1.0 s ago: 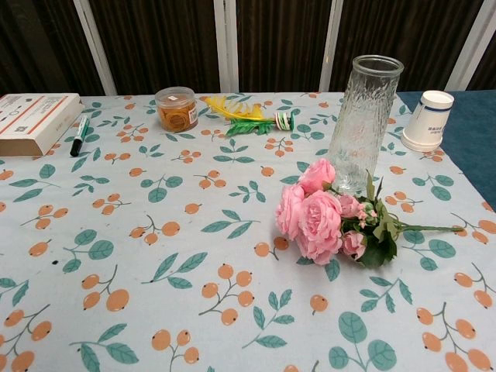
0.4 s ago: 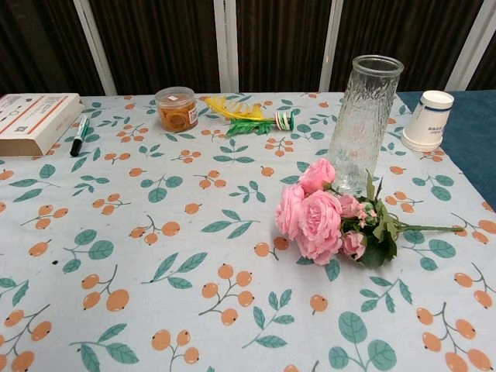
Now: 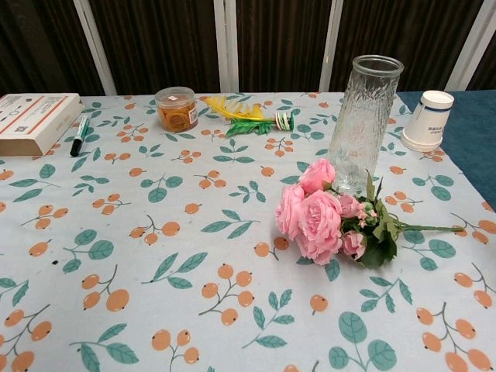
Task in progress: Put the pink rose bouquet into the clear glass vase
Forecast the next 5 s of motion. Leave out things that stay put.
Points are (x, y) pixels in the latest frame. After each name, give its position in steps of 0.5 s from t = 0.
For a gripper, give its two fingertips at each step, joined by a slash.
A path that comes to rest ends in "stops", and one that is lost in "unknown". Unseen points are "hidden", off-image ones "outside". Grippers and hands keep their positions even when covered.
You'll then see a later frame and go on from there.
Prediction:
pink rose bouquet: (346, 218) (346, 218) (346, 218) (346, 219) (351, 221) (403, 115) (466, 6) (413, 16) (379, 12) (390, 14) (393, 19)
orange-tipped gripper: outside (385, 164)/(418, 255) (357, 171)/(385, 258) (332, 175)/(353, 256) (326, 186)/(337, 247) (377, 86)/(373, 146) outside outside outside outside outside

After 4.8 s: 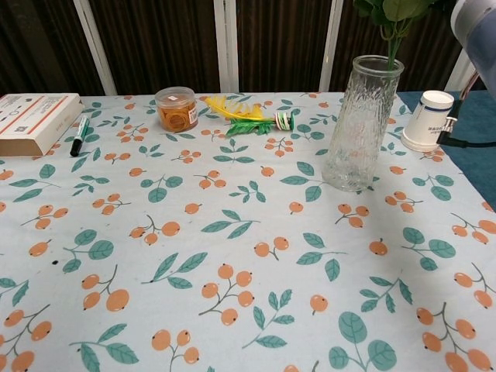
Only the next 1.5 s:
pink rose bouquet: (394, 16) (392, 23) (392, 30) (391, 31)
orange-tipped gripper: outside (374, 2)/(367, 16) (379, 4)/(367, 34) (418, 8)/(403, 47)

